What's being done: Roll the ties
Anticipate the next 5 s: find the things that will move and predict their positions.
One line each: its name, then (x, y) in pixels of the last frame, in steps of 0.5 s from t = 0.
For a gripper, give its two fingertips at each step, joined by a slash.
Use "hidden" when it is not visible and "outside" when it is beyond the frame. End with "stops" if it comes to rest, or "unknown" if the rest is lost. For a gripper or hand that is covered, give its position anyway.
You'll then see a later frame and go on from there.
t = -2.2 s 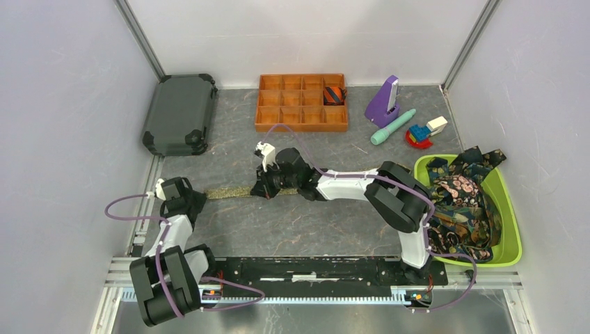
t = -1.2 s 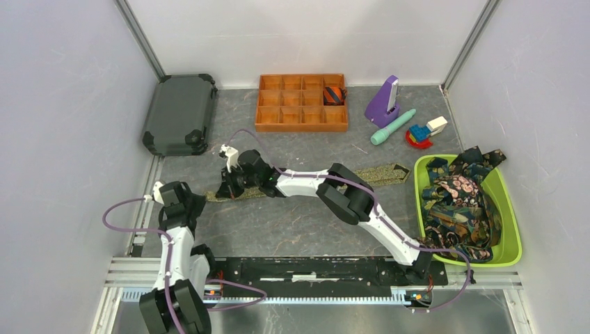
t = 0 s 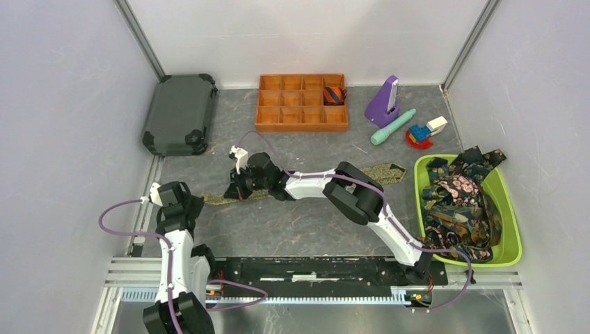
robot's left gripper: (200, 200)/(200, 200) (199, 198)/(199, 198) (200, 198)/(200, 198) (200, 198)/(200, 198) (200, 199)/(200, 199) (200, 198)/(200, 198) (204, 197)/(204, 197) (209, 194)/(209, 194) (222, 193)/(222, 193) (230, 194)/(230, 194) (239, 199)/(239, 199)
robot's right gripper: (224, 196)/(224, 196) (218, 202)/(218, 202) (214, 200)/(214, 200) (221, 202)/(221, 202) (216, 196)/(216, 196) (214, 199)/(214, 199) (217, 201)/(217, 201) (239, 190)/(239, 190) (271, 191)/(271, 191) stops

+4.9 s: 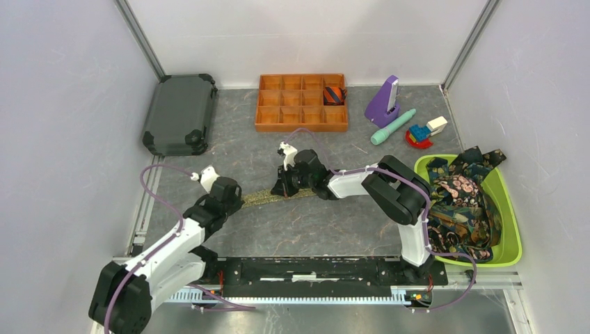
robot's left gripper: (237, 198)/(237, 198) (239, 201)/(244, 198) (235, 191)/(241, 188) (214, 197)/(227, 188) (210, 206)/(223, 193) (214, 211)/(226, 199) (220, 210)/(229, 201) (225, 209)/(230, 204) (228, 205)/(229, 204) (228, 202)/(228, 202) (224, 198)/(224, 198)
robot's right gripper: (272, 192)/(272, 192) (273, 193)/(273, 193) (270, 189)/(270, 189) (243, 188)/(248, 185) (238, 195)/(244, 192) (242, 197)/(243, 197) (246, 200)/(246, 200) (245, 200)/(245, 200) (246, 200)/(246, 200) (244, 196)/(249, 193) (235, 194)/(235, 194)

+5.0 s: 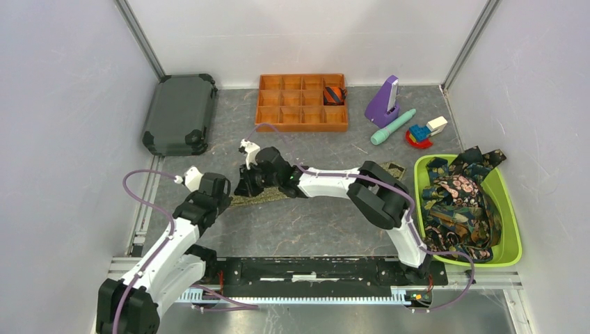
robot's left gripper: (224, 199)/(224, 199) (222, 198)/(222, 198) (220, 197)/(220, 197) (217, 197)/(217, 197) (216, 198)/(216, 198) (219, 197)/(219, 197) (227, 195)/(227, 195) (233, 196)/(233, 195) (236, 197)/(242, 194) (236, 192)/(251, 185) (222, 196)/(239, 187)
robot's right gripper: (236, 193)/(236, 193) (231, 202)/(231, 202) (228, 201)/(228, 201) (232, 198)/(234, 197) (230, 199)/(231, 198) (228, 202)/(230, 201) (230, 200)/(231, 199) (239, 196)/(240, 195) (261, 184)/(262, 183) (265, 184)/(267, 183) (243, 186)/(250, 181)

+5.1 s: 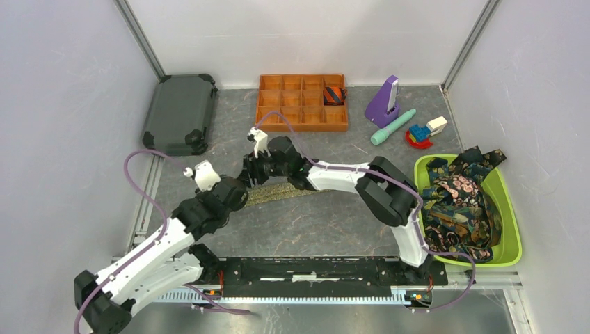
robot's left gripper: (222, 200)/(234, 193) (232, 220)/(236, 218) (232, 217)/(234, 216) (231, 211)/(232, 210) (230, 208)/(231, 207) (232, 206)/(233, 205) (227, 206)/(231, 204) (209, 201)/(219, 194) (211, 201)/(220, 194) (214, 201)/(223, 194) (219, 200)/(228, 194)
robot's right gripper: (236, 181)/(243, 176) (229, 185)/(233, 181) (230, 189)/(233, 185) (231, 189)/(234, 186) (232, 189)/(236, 185) (235, 180)/(241, 175) (242, 177)/(248, 173) (233, 191)/(237, 188) (236, 193)/(239, 190) (238, 193)/(241, 191) (243, 194)/(245, 192)

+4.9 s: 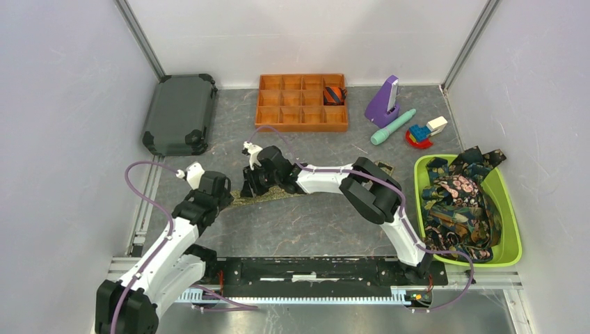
olive-gold patterned tie: (310, 185) (310, 185) (310, 185) (310, 185) (310, 185) (310, 185) (310, 185) (312, 185) (317, 185) (326, 183) (334, 181)
robot's left gripper: (218, 201)/(227, 194) (223, 201)/(231, 195) (224, 204)/(232, 196) (228, 203)/(233, 196) (231, 199)/(232, 197) (231, 196)/(231, 196) (233, 195)/(233, 194) (232, 194)/(232, 193) (235, 190)/(236, 190) (245, 188)/(245, 188) (253, 188)/(254, 188)
robot's right gripper: (242, 194)/(245, 193) (244, 194)/(246, 192) (245, 194)/(247, 193) (245, 195)/(247, 193) (245, 195)/(247, 193) (244, 194)/(249, 191) (245, 193)/(248, 191) (240, 196)/(242, 194) (248, 196)/(250, 195) (283, 183)/(285, 182) (303, 187)/(305, 186)

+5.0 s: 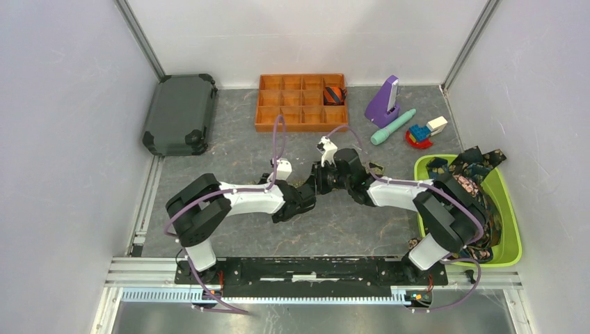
olive-gold patterned tie: (334, 181) (335, 181) (336, 181) (335, 182) (316, 185) (309, 185) stops
robot's left gripper: (253, 188)/(253, 188) (258, 193)/(258, 193) (254, 196)/(263, 197) (253, 190)/(272, 191) (232, 206)/(251, 198) (230, 207)/(245, 197) (229, 206)/(243, 196) (228, 207)/(243, 196) (226, 207)/(241, 196) (224, 205)/(239, 195) (228, 198)/(244, 190)
robot's right gripper: (302, 187)/(304, 186) (312, 184)/(315, 183) (312, 184)/(315, 183) (307, 176)/(310, 175) (280, 183)/(284, 180) (263, 188)/(266, 187) (259, 194)/(262, 193) (255, 192)/(257, 191) (252, 195)/(254, 194) (254, 194)/(257, 193) (261, 193)/(264, 191)

